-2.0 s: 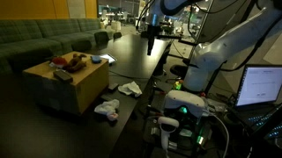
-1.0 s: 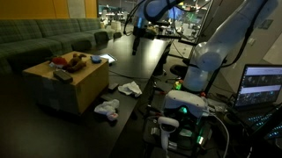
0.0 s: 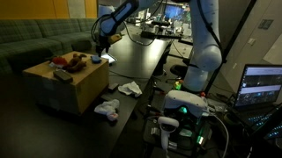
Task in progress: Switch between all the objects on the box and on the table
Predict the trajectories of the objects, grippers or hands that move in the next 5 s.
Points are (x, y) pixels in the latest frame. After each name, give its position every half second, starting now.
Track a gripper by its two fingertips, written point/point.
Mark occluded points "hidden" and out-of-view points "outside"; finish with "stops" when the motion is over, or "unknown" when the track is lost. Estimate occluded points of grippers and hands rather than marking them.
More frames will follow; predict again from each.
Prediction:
small blue block: (96, 59) (96, 59) (94, 56) (93, 56) (93, 55) (95, 52) (105, 47) (116, 52) (128, 63) (134, 74) (131, 77)
gripper: (106, 52)/(100, 57) (101, 54)/(93, 58) (100, 54)/(92, 57) (97, 56)/(90, 58) (92, 56)/(90, 56) (94, 53)/(93, 53) (104, 49)/(103, 49) (114, 54)/(113, 54) (127, 64)/(126, 65) (133, 78)/(133, 78) (129, 79)/(128, 80)

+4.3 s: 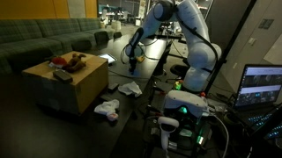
small blue block: (135, 73) (132, 76) (129, 79) (127, 81) stops
crumpled white cloth: (130, 89) (130, 89) (130, 89) (130, 89) (130, 89) (130, 89) (130, 89) (130, 88) (128, 83) (126, 78) (119, 71)
gripper: (133, 74)/(133, 74) (130, 80)/(130, 80) (127, 78)/(127, 79) (129, 76)/(127, 79) (131, 76)/(129, 81) (131, 83)/(130, 88) (131, 85)/(129, 91) (130, 88)/(129, 92) (130, 90)/(129, 91) (128, 81)/(128, 82) (118, 64)/(118, 65)

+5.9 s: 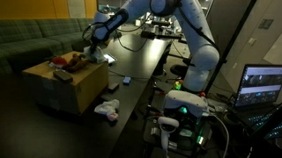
gripper: (93, 52)/(93, 53) (92, 53)/(90, 56) (96, 46)/(93, 51) (109, 48)/(108, 52) (120, 61)/(119, 65) (119, 76)/(116, 80) (117, 80)/(112, 84) (118, 79)/(112, 83) (119, 82)/(113, 86) (122, 81)/(117, 85) (127, 83)/(123, 88)

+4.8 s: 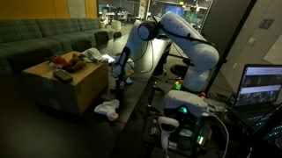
dark rectangular eraser: (117, 90) (117, 90) (117, 90) (117, 90) (117, 90) (116, 91) (115, 92) (115, 87) (119, 81) (113, 70) (103, 57)
gripper: (125, 82)/(120, 87) (127, 82)/(123, 86) (118, 80)/(116, 84) (117, 85)/(117, 89) (120, 87)/(120, 92) (119, 88)/(119, 92) (118, 88)/(119, 92) (119, 90)/(119, 92) (124, 87)/(124, 87) (126, 75)/(126, 75) (116, 60)/(116, 61)

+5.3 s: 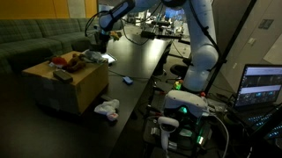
dark rectangular eraser: (97, 48) (85, 49) (74, 50) (73, 50) (74, 54) stops
gripper: (102, 54)/(102, 55) (86, 52)/(86, 53) (79, 55)/(79, 56) (78, 55)/(78, 56) (78, 47)/(77, 53) (82, 41)/(80, 47) (93, 45)/(92, 50) (94, 50)/(93, 54) (87, 52)/(84, 56) (84, 56)/(77, 60) (84, 58)/(77, 63)

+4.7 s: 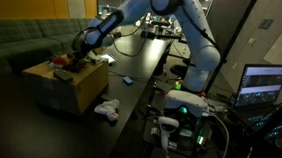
brown plush toy: (75, 64) (75, 64) (76, 64) (87, 62) (97, 60) (110, 70) (119, 81) (119, 90) (119, 92) stops
gripper: (83, 57)/(77, 61) (84, 60)/(78, 65) (82, 63)/(78, 66) (83, 62)/(82, 63) (98, 61)/(98, 61) (117, 69)/(117, 69) (121, 82)/(121, 82) (122, 89)/(122, 91) (120, 84)/(119, 89) (117, 83)/(116, 90) (114, 91)/(112, 99)

